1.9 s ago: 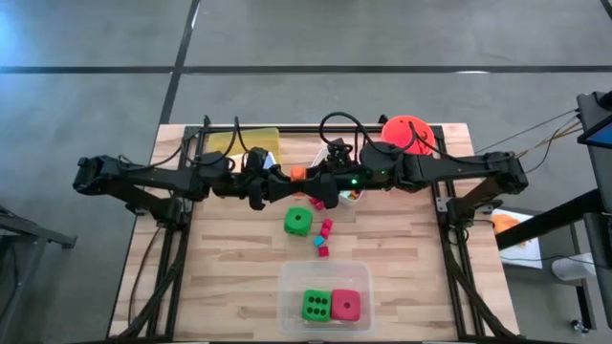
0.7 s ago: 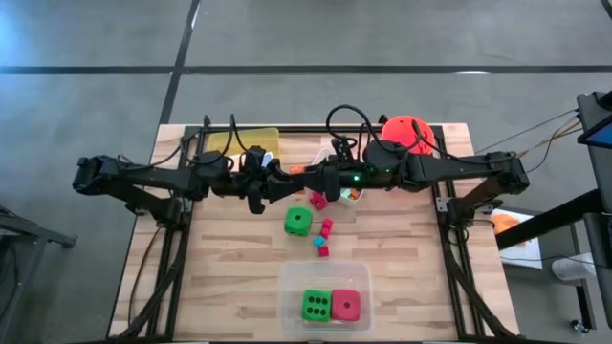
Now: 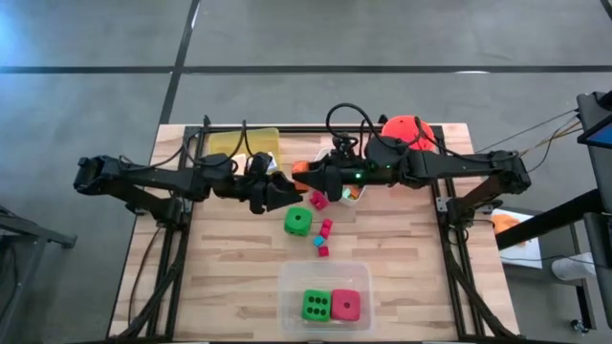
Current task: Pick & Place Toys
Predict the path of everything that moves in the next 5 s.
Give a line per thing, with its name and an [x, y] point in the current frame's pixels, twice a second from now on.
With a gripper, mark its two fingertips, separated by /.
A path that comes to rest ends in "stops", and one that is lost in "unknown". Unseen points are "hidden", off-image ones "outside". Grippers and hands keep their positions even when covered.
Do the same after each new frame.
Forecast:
orange block: [300, 176] [329, 168] [343, 172] [344, 181] [343, 186] stops
robot's left gripper: [308, 190]/[303, 198] [298, 205]/[303, 210] [268, 218]/[285, 221] [269, 217]/[285, 220] [269, 216]/[285, 219] [268, 217]/[285, 220] [268, 216]/[285, 219] [269, 216]/[287, 217] [278, 211]/[296, 214] [290, 218]/[307, 222] [295, 226]/[309, 229]
robot's right gripper: [293, 175]/[297, 169] [317, 171]/[324, 162] [341, 175]/[350, 164] [334, 185]/[343, 174] [333, 190]/[341, 180] [334, 192]/[342, 181] [333, 193]/[343, 180] [329, 192]/[341, 177] [338, 190]/[349, 173] [343, 195]/[354, 178] [343, 200]/[353, 183]

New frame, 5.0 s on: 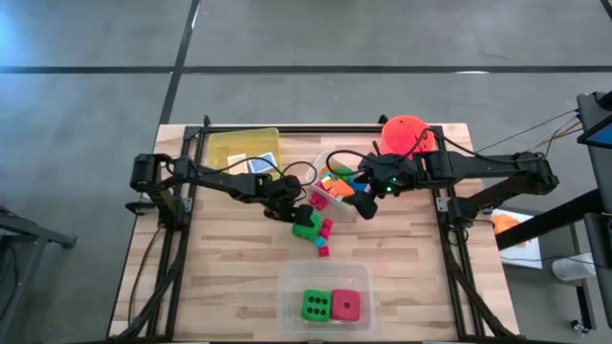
green foam die: [306, 225] [307, 223] [307, 218] [305, 224] [305, 261] [312, 294] stops
robot's left gripper: [295, 226]/[309, 229] [297, 226]/[306, 228] [299, 216]/[305, 217] [293, 222]/[295, 224] [291, 257]/[291, 257] [298, 289]/[298, 289] [299, 292]/[299, 292] [302, 289]/[302, 289] stops
robot's right gripper: [343, 200]/[353, 183] [343, 200]/[353, 183] [343, 201]/[353, 183] [342, 196]/[354, 180] [342, 196]/[356, 182] [343, 206]/[357, 192] [345, 215]/[358, 200] stops

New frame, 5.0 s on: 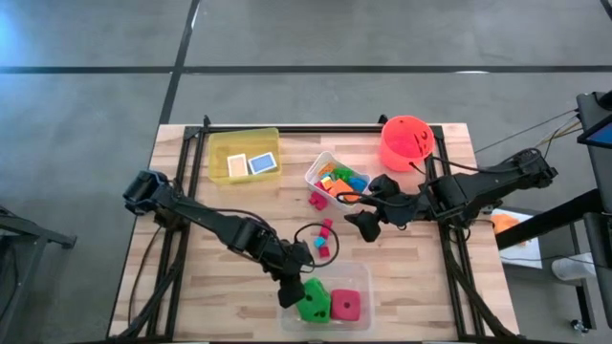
green foam die: [311, 297] [311, 294] [310, 292] [303, 286] stops
robot's left gripper: [301, 287]/[301, 287] [300, 283]/[303, 292] [298, 281]/[303, 297] [297, 278]/[300, 296] [289, 251]/[291, 269] [283, 236]/[287, 253] [282, 233]/[286, 249] [282, 233]/[286, 249] [282, 233]/[286, 249] [280, 231]/[284, 247] [280, 228]/[284, 244]
robot's right gripper: [345, 217]/[358, 202] [345, 218]/[358, 202] [346, 218]/[358, 202] [348, 234]/[353, 210] [337, 238]/[331, 213] [336, 241]/[321, 222] [334, 237]/[324, 226] [331, 238]/[322, 230] [333, 235]/[327, 230] [331, 235]/[326, 229] [323, 188]/[323, 182]

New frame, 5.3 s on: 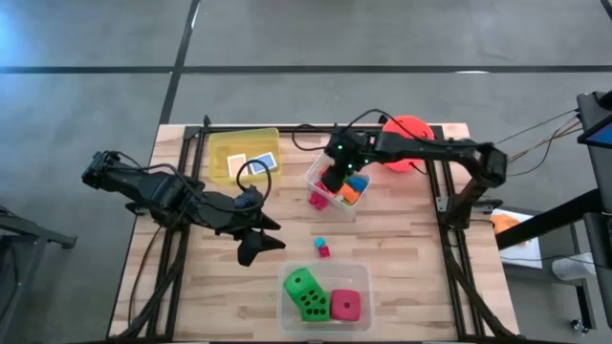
small white bin: [337, 181] [337, 181] [337, 181] [338, 182] [337, 182] [337, 183] [337, 183] [337, 183] [337, 179] [338, 171] [340, 164]
narrow pink block: [326, 173] hidden hidden hidden hidden [329, 172] hidden hidden hidden hidden [336, 158]
robot's right gripper: [326, 176]/[329, 172] [325, 172]/[330, 168] [327, 172]/[331, 167] [329, 176]/[333, 172] [329, 177]/[334, 171] [324, 182]/[334, 170] [324, 186]/[328, 174] [325, 205]/[325, 204] [334, 207]/[334, 207] [328, 190]/[328, 190] [343, 195]/[343, 195]

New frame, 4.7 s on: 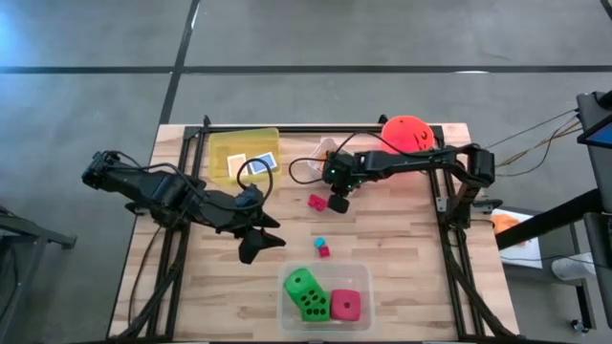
notched pink block: [317, 203] [317, 203] [317, 203] [317, 203] [317, 203] hidden hidden [318, 182] [329, 165] stops
robot's right gripper: [333, 189]/[333, 189] [346, 189]/[346, 189] [329, 200]/[329, 200] [322, 213]/[321, 204] [319, 210]/[322, 196] [320, 212]/[323, 198] [319, 209]/[321, 201] [313, 201]/[315, 193] [337, 165]/[337, 164] [334, 164]/[334, 164] [331, 173]/[331, 173]

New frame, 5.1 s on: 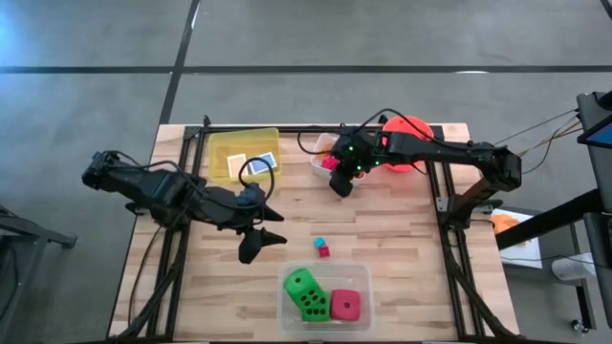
robot's right gripper: [331, 174]/[331, 174] [330, 181]/[330, 181] [330, 181]/[330, 181] [329, 184]/[329, 184] [328, 197]/[328, 197] [317, 211]/[319, 204] [325, 208]/[328, 196] [327, 248]/[323, 235] [320, 257]/[314, 245] [321, 255]/[314, 244] [325, 240]/[318, 228]

